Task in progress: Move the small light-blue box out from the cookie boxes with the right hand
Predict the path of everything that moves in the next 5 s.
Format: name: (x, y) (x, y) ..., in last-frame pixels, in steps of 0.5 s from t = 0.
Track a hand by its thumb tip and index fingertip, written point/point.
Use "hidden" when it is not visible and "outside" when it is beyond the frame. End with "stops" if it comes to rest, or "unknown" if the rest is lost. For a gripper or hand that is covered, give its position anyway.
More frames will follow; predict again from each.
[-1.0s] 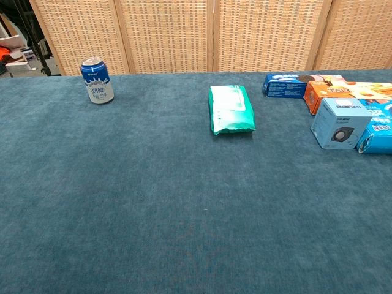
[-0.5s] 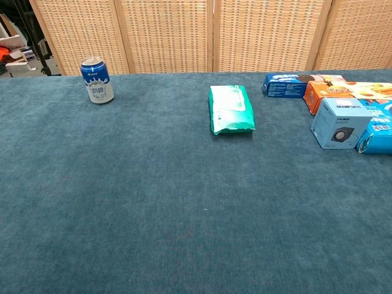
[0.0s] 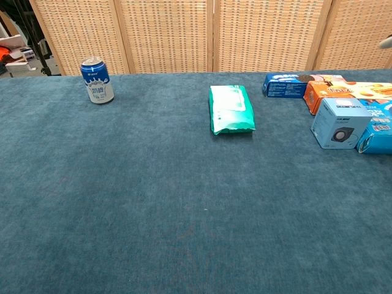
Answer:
small light-blue speaker box: (340, 123) (340, 123) (338, 123) (320, 124) (283, 145) (270, 161) (271, 167) (271, 167) (283, 167) (331, 198) (326, 183)
right five-fingered robot hand: (391, 95)/(380, 45) (373, 121)/(339, 72) (349, 127)/(326, 94) (326, 130)/(302, 99) (291, 154)/(262, 117) (286, 173)/(247, 125) (309, 180)/(247, 111) (286, 186)/(239, 135) (289, 175)/(254, 134) (334, 192)/(291, 160) (330, 168)/(279, 114)

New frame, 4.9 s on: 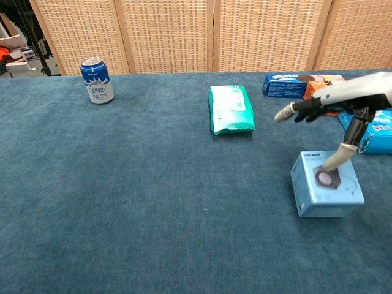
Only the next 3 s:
small light-blue speaker box: (326, 183) (325, 182) (325, 182) (322, 182) (321, 184) (321, 200) (319, 190)
right five-fingered robot hand: (324, 168)/(276, 119) (355, 168)/(293, 97) (349, 191)/(290, 122) (340, 201)/(288, 140) (336, 192)/(287, 145) (331, 197)/(284, 168) (327, 189)/(281, 149)

